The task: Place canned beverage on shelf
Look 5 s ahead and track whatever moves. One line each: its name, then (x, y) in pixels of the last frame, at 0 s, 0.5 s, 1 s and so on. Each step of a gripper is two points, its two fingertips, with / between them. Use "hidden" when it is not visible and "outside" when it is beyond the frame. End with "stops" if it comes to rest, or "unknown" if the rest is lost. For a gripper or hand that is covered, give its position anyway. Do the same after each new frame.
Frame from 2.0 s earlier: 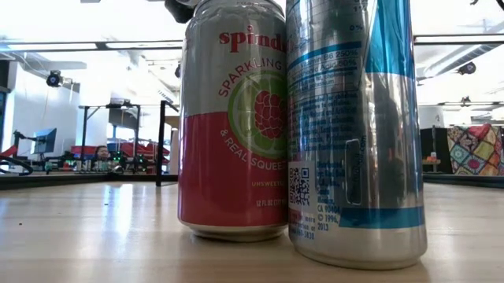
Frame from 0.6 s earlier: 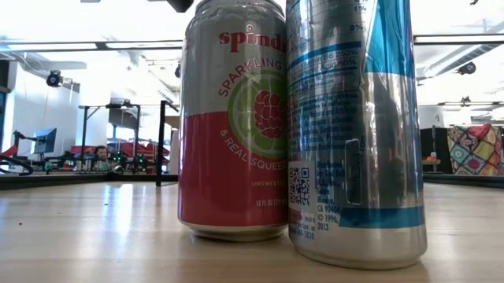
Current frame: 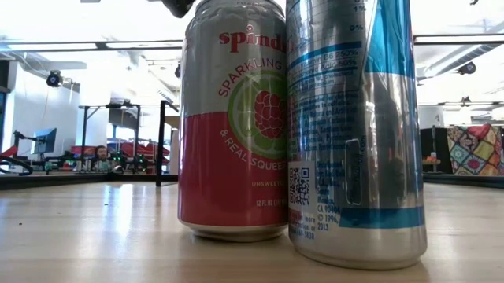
robot's left gripper: outside outside outside outside (180, 5)/outside (181, 11)/(184, 0) (186, 13)/(189, 3) (183, 8)/outside (179, 3)/outside (186, 12)/(189, 1) (186, 16)/(189, 5)
robot's right gripper: outside outside (246, 19)/(254, 37) (237, 50)/(244, 63) (230, 74)/(236, 83) (232, 76)/(238, 83) (233, 78)/(238, 84) (232, 80)/(240, 89) (283, 65)/(298, 71) (345, 86)/(366, 90) (373, 124)/(400, 123)

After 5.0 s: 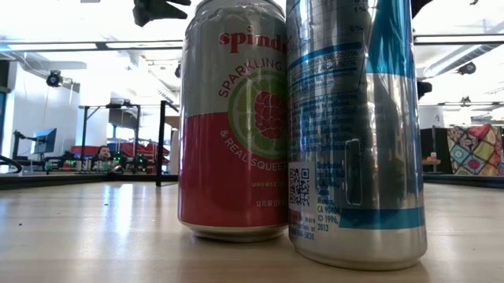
robot's left gripper: (186, 16)/(189, 5) (188, 23)/(191, 12) (191, 28)/(194, 18) (188, 24)/(192, 13) (189, 21)/(193, 9) (185, 19)/(189, 6) (180, 25)/(183, 12) (181, 28)/(185, 16) (181, 29)/(185, 17) (178, 30)/(181, 18) (156, 22)/(158, 9)
robot's right gripper: (373, 124)/(400, 123) (378, 142)/(407, 142) (385, 146)/(407, 146) (392, 123)/(413, 125) (373, 74)/(390, 81) (318, 60)/(331, 68) (279, 78)/(290, 84) (276, 82)/(286, 88) (264, 73)/(275, 81) (274, 48)/(287, 57) (283, 51)/(297, 63)

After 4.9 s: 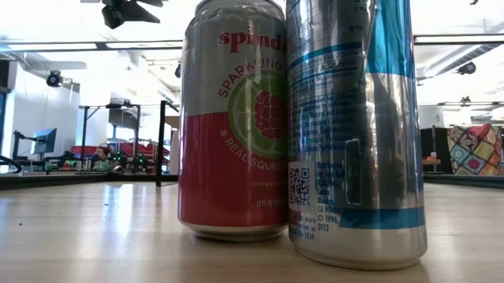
robot's left gripper: (159, 20)/(162, 8) (148, 35)/(151, 21) (143, 30)/(146, 15) (146, 34)/(149, 19) (149, 35)/(153, 20) (149, 33)/(153, 18) (152, 39)/(156, 25) (155, 43)/(159, 30) (159, 46)/(164, 34) stops
robot's right gripper: (284, 51)/(299, 61) (295, 68)/(299, 72) (293, 84)/(294, 84) (296, 93)/(296, 93) (291, 88)/(291, 88) (278, 99)/(278, 99) (273, 96)/(273, 96) (266, 102)/(266, 102) (250, 89)/(250, 89) (254, 93)/(254, 93) (228, 85)/(228, 85)

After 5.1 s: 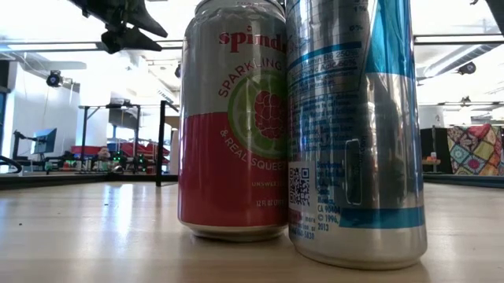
pink and white Spindrift can: (236, 118) (236, 118) (236, 118) (236, 118) (236, 118) (236, 118) (236, 118) (236, 118) (238, 117) (244, 111) (236, 79)
blue and silver Red Bull can: (354, 122) (354, 122) (354, 122) (354, 122) (354, 122) (354, 122) (354, 122) (354, 122) (359, 122) (372, 122) (372, 122)
robot's left gripper: (161, 49)/(165, 37) (160, 50)/(165, 38) (161, 50)/(166, 38) (163, 48)/(167, 34) (177, 26)/(180, 5) outside (218, 19)/outside (214, 21)/outside (234, 85)/(247, 15) (253, 99)/(278, 52) (238, 63)/(251, 42)
robot's right gripper: (227, 87)/(227, 87) (234, 88)/(234, 88) (237, 86)/(237, 86) (262, 61)/(262, 61) (264, 42)/(264, 42) (266, 5)/(268, 26) (269, 10)/(283, 38) (307, 27)/(325, 54) (311, 18)/(330, 47) (312, 22)/(331, 49) (320, 16)/(338, 42)

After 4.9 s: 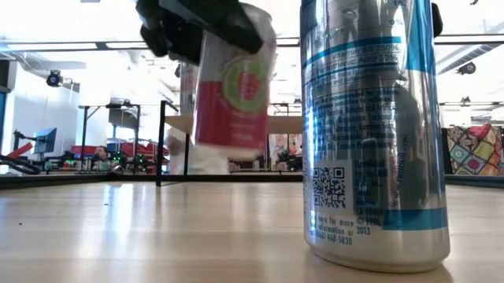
pink and white Spindrift can: (235, 83) (239, 57) (243, 56) (247, 44) (249, 45) (250, 104) (247, 145) (246, 141) (238, 116) (230, 92) (223, 74)
robot's left gripper: (240, 69)/(255, 45) (241, 52)/(247, 34) (244, 55)/(245, 39) (251, 35)/(249, 14) (255, 36)/(250, 9) (253, 100)/(249, 79) (249, 152)/(247, 135) (229, 92)/(226, 62) (198, 68)/(194, 34) (184, 52)/(182, 19) (167, 40)/(170, 14)
robot's right gripper: (320, 20)/(338, 46) (317, 5)/(332, 26) (271, 33)/(280, 51) outside/(266, 15) outside/(265, 22) (279, 20)/(285, 53) (261, 61)/(270, 90) (247, 82)/(254, 107) (231, 115)/(240, 131) (228, 103)/(236, 118) (214, 55)/(227, 70)

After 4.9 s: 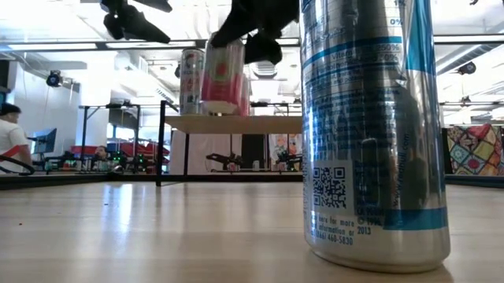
pink and white Spindrift can: (223, 73) (225, 80) (229, 86) stops
robot's left gripper: (168, 40)/(170, 13) (161, 51)/(167, 29) (161, 53)/(167, 33) (159, 55)/(165, 36) (157, 56)/(163, 37) (151, 41)/(155, 15) (160, 59)/(162, 20) (167, 54)/(170, 11) outside outside outside
robot's right gripper: (213, 49)/(225, 66) (214, 61)/(227, 73) (218, 71)/(231, 79) (221, 71)/(233, 79) (220, 67)/(236, 78) (243, 33)/(258, 49) (277, 7)/(289, 41) outside/(329, 35) outside/(313, 49) outside/(297, 52) outside/(257, 51)

